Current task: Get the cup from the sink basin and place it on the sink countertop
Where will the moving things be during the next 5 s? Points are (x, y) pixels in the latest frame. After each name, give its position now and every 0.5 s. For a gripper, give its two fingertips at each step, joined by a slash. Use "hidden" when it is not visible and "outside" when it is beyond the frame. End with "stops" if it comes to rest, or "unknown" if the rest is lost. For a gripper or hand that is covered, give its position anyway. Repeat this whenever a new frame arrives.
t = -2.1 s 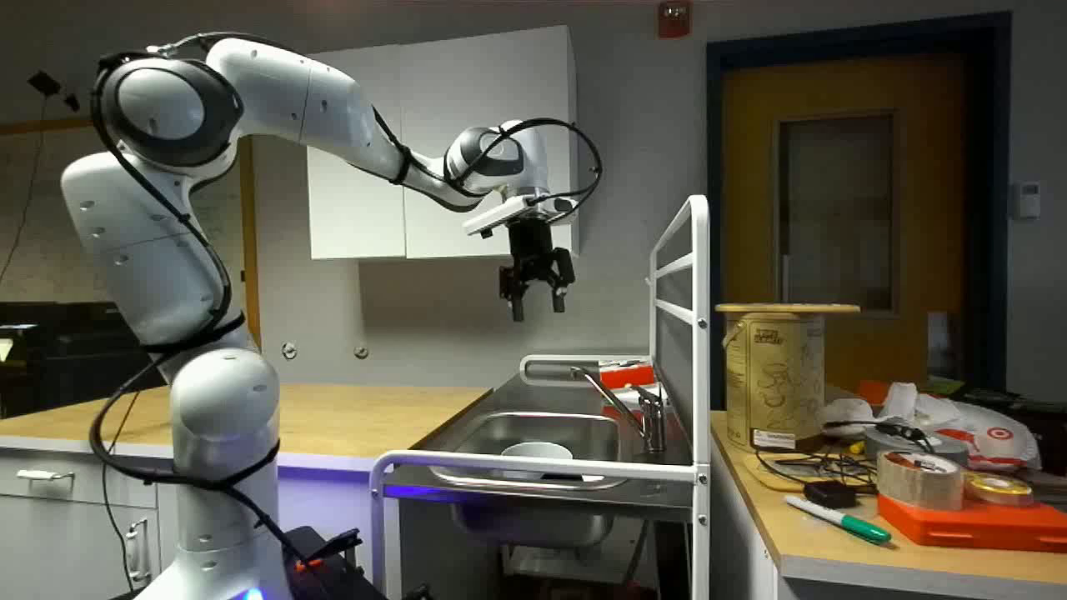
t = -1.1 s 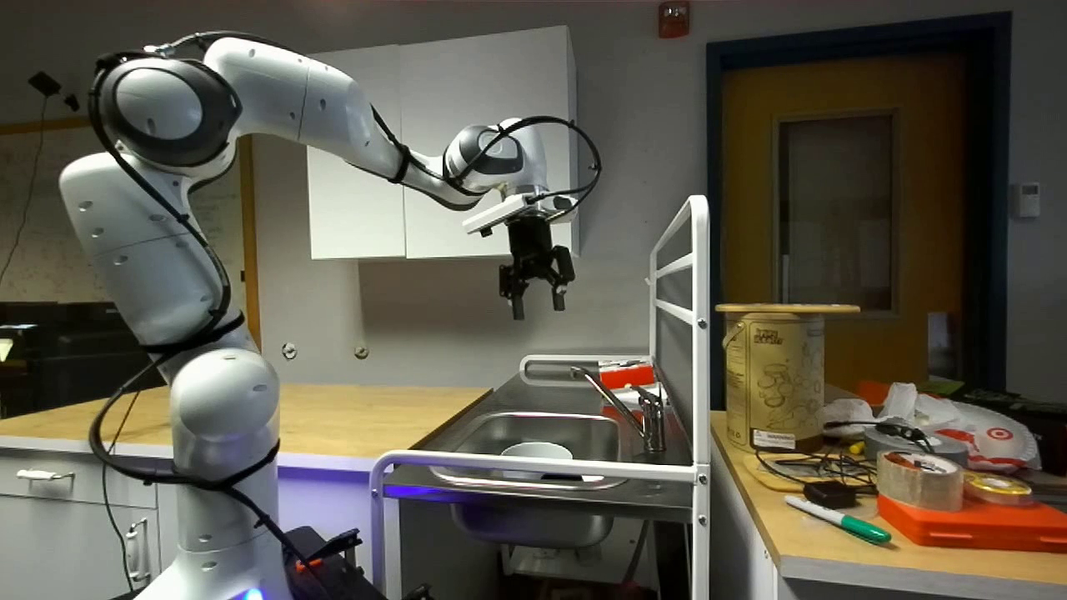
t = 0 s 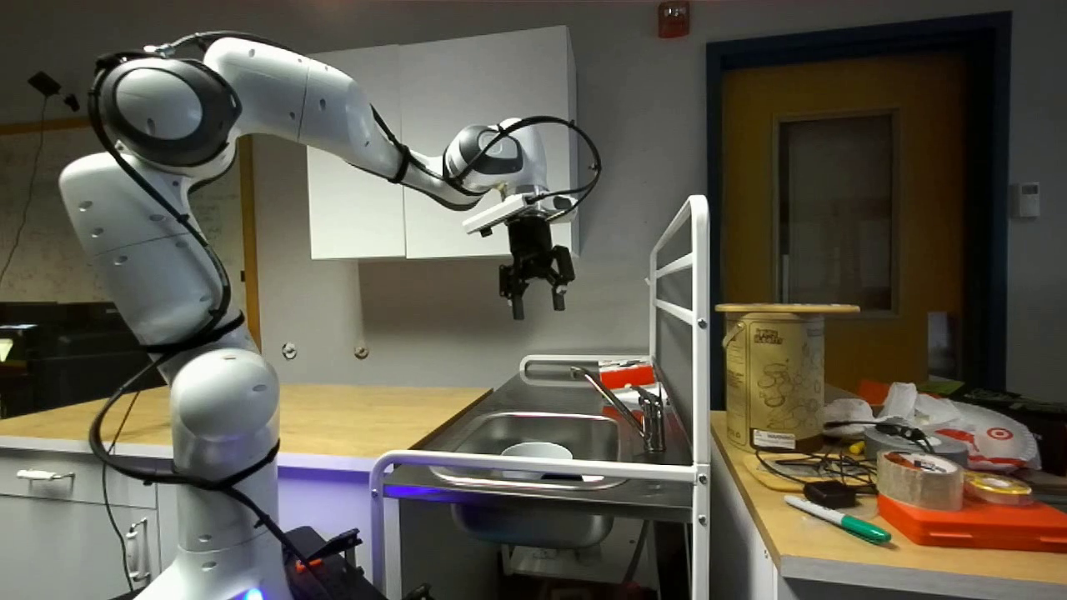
gripper: (560, 308)/(521, 318) (560, 308)/(521, 318) (560, 308)/(521, 318) (560, 309)/(521, 319) (561, 313)/(523, 322) (566, 320)/(529, 329) (571, 333)/(536, 339) (564, 350)/(535, 351) (565, 373)/(541, 370) (556, 410)/(537, 403) (541, 442)/(527, 430)

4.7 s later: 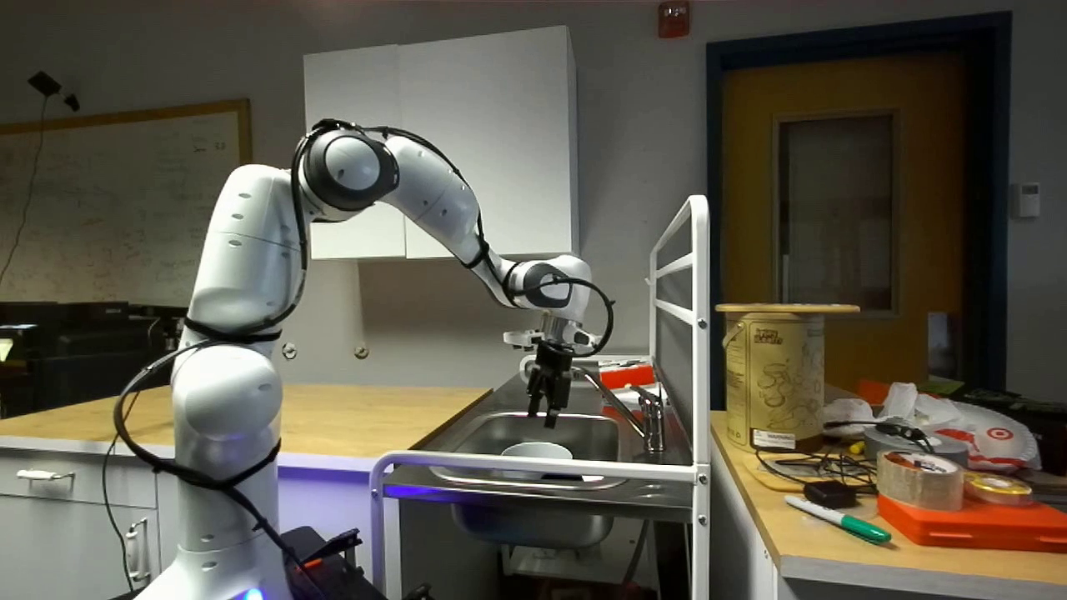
dark red-brown mug: (560, 497) (560, 497) (560, 497) (560, 497) (560, 497) (562, 494) (563, 473) (545, 438) (518, 417) (492, 409) (467, 401)
gripper: (549, 427)/(532, 417) (539, 455)/(527, 441) (543, 482)/(533, 465) (547, 489)/(539, 475) (549, 487)/(547, 483) (556, 486)/(555, 484) (561, 464)/(559, 463) (541, 416)/(539, 415) (504, 396)/(502, 395) (474, 396)/(471, 396) (448, 385)/(444, 385)

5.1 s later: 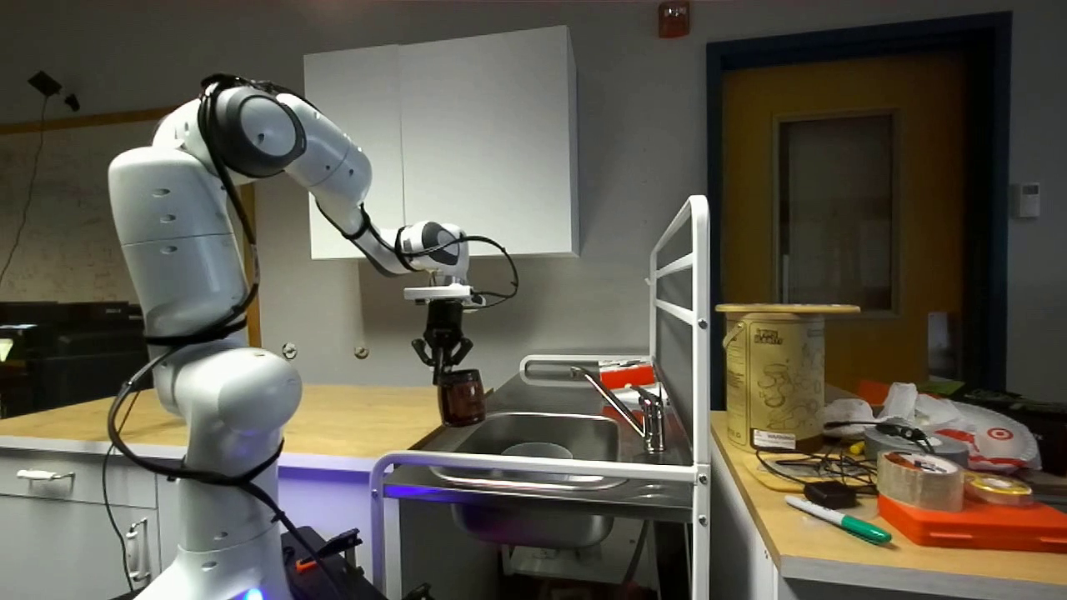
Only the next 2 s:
dark red-brown mug: (460, 398) (436, 406) (417, 418) stops
gripper: (442, 383)/(438, 383) (419, 388)/(415, 388) (399, 405)/(395, 405) (403, 407)/(392, 406) (416, 406)/(381, 403)

